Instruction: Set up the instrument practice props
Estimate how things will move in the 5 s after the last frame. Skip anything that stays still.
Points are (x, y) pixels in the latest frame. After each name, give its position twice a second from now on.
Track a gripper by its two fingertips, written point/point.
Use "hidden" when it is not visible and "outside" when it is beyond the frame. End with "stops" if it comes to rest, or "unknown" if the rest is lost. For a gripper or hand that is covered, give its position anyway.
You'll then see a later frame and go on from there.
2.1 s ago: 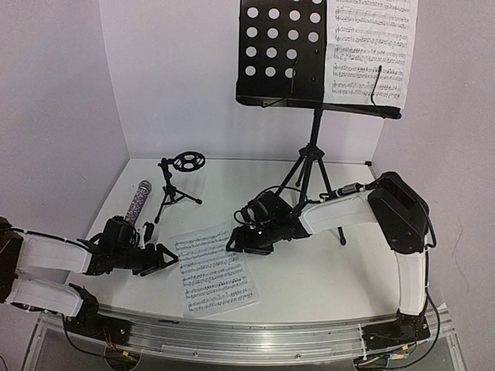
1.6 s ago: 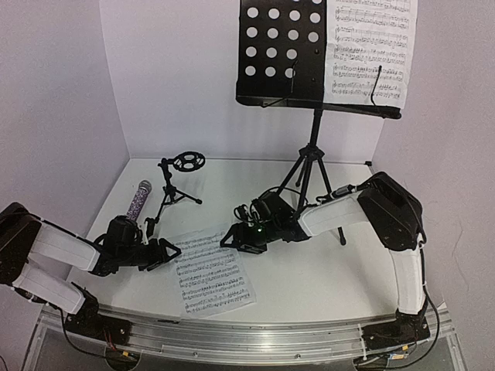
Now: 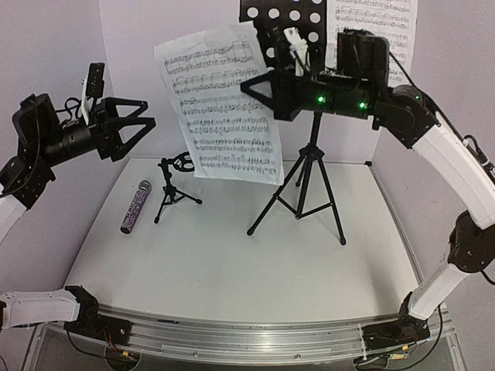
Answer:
sheet music page: (222, 105) (253, 55) (259, 51) (254, 49) (250, 47) (232, 30) (222, 26) (225, 25) (230, 27) (233, 30) (245, 33)
robot's left gripper: (147, 103)/(154, 119) (187, 41)/(188, 50) (209, 47)/(212, 52) (212, 39)/(211, 45) (217, 39)/(217, 39) (202, 22)/(202, 22) (186, 9)/(186, 9) (189, 12)/(189, 12) (197, 18)/(197, 18) (200, 20)/(200, 20) (207, 27)/(207, 27)
robot's right gripper: (245, 83)/(245, 83) (279, 30)/(279, 30) (289, 24)/(289, 24) (288, 20)/(288, 20) (282, 23)/(282, 23) (279, 20)/(290, 23) (298, 43)/(312, 51) (296, 72)/(304, 75) (285, 78)/(292, 81) (285, 83)/(285, 83) (280, 74)/(280, 74)

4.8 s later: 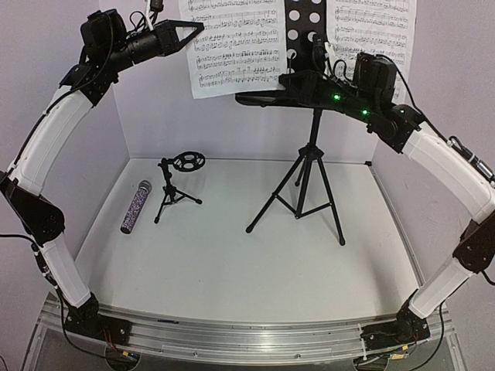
sheet music page: (234, 30) (260, 37) (274, 36) (276, 39) (277, 40) (278, 41) (278, 40) (278, 39) stops
robot's left gripper: (203, 23)/(203, 23) (228, 30)/(228, 30) (246, 28)/(246, 28) (247, 32)/(247, 32) (245, 31)/(245, 31) (249, 35)/(249, 35) (247, 31)/(247, 31) (246, 28)/(246, 28) (241, 27)/(248, 37) (219, 16)/(232, 30) (209, 26)/(225, 42)
robot's right gripper: (282, 77)/(282, 77) (279, 74)/(279, 74) (279, 74)/(279, 74) (280, 74)/(280, 74) (280, 74)/(281, 74) (281, 73)/(282, 73) (281, 66)/(288, 67) (281, 66)/(288, 67) (281, 66)/(288, 66) (283, 70)/(293, 71) (287, 68)/(298, 70)

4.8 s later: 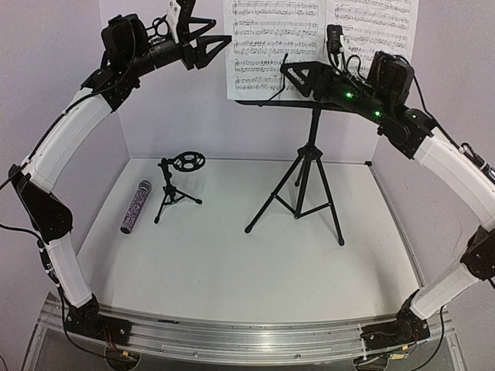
small black tripod microphone stand: (177, 182) (177, 182) (177, 182) (177, 182) (177, 182) (177, 182) (178, 182) (183, 193) (186, 212) (187, 217) (187, 219)
robot's left gripper: (215, 20)/(230, 35) (184, 29)/(202, 45) (127, 144)/(135, 151) (152, 174)/(159, 185) (162, 182)/(169, 190) (167, 176)/(171, 183) (171, 176)/(172, 178) (174, 196)/(177, 197) (184, 216)/(186, 219) (181, 221)/(182, 224) (179, 221)/(180, 239)
robot's right gripper: (284, 66)/(295, 68) (285, 72)/(292, 73) (288, 105)/(288, 101) (284, 119)/(284, 110) (282, 114)/(284, 106) (272, 110)/(275, 104) (270, 105)/(273, 99) (270, 106)/(272, 101) (268, 121)/(268, 114) (267, 124)/(267, 117) (262, 122)/(264, 116)

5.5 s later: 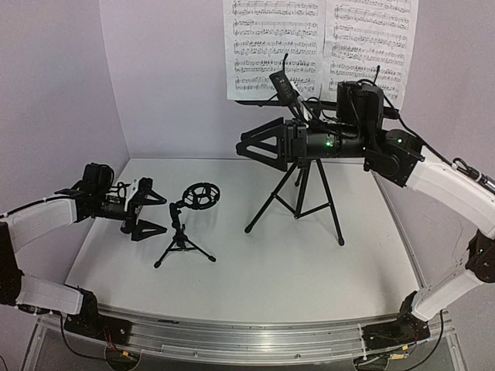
robot's left gripper: (166, 201)/(166, 229) (172, 192)/(175, 215) (174, 201)/(175, 214) (176, 206)/(177, 214) (172, 194)/(174, 201) (168, 193)/(170, 200) (170, 199)/(172, 207) (172, 199)/(173, 208) (171, 194)/(172, 203) (170, 191)/(172, 199) (173, 202)/(175, 208)
robot's right gripper: (239, 148)/(244, 139) (229, 169)/(235, 160) (218, 191)/(229, 182) (216, 196)/(227, 188) (203, 237)/(215, 224) (198, 263)/(210, 247) (195, 257)/(204, 240) (197, 248)/(198, 245) (193, 247)/(193, 247) (195, 248)/(195, 248) (204, 257)/(204, 257)

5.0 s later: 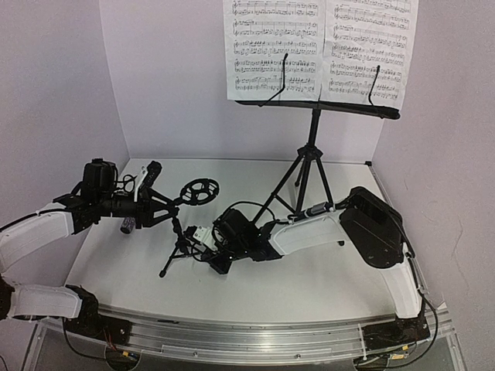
small black tripod microphone stand: (188, 224) (191, 224) (191, 222) (189, 220) (187, 217) (187, 218) (188, 219) (192, 220) (193, 208) (196, 207) (197, 213)
robot's left gripper: (173, 202)/(176, 209) (178, 205)/(183, 211) (176, 199)/(182, 206) (171, 199)/(178, 205) (173, 198)/(180, 203) (174, 197)/(181, 203) (174, 198)/(181, 203) (178, 202)/(184, 208) (177, 200)/(183, 206) (178, 201)/(183, 208) (181, 194)/(186, 202)
robot's right gripper: (205, 257)/(205, 257) (208, 260)/(214, 250) (198, 252)/(218, 230) (180, 211)/(194, 214) (175, 218)/(183, 222) (175, 218)/(182, 223) (178, 221)/(180, 223) (182, 226)/(185, 224) (184, 221)/(187, 218) (185, 224)/(194, 214) (181, 240)/(194, 224)

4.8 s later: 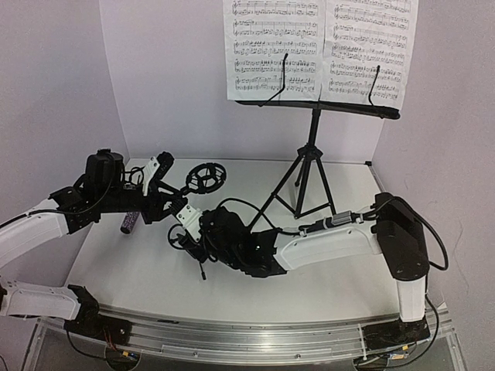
small black tripod microphone stand: (199, 214) (195, 211) (191, 208) (189, 206) (189, 210) stops
robot's left gripper: (180, 194)/(185, 202) (182, 182)/(186, 191) (182, 181)/(186, 190) (176, 180)/(180, 188) stops
robot's right gripper: (180, 235)/(194, 219) (181, 239)/(193, 225) (186, 238)/(198, 226) (187, 236)/(198, 224) (179, 214)/(189, 203) (183, 229)/(191, 219) (184, 228)/(190, 221) (183, 229)/(189, 222) (182, 228)/(189, 219) (184, 224)/(187, 222) (183, 221)/(185, 223)

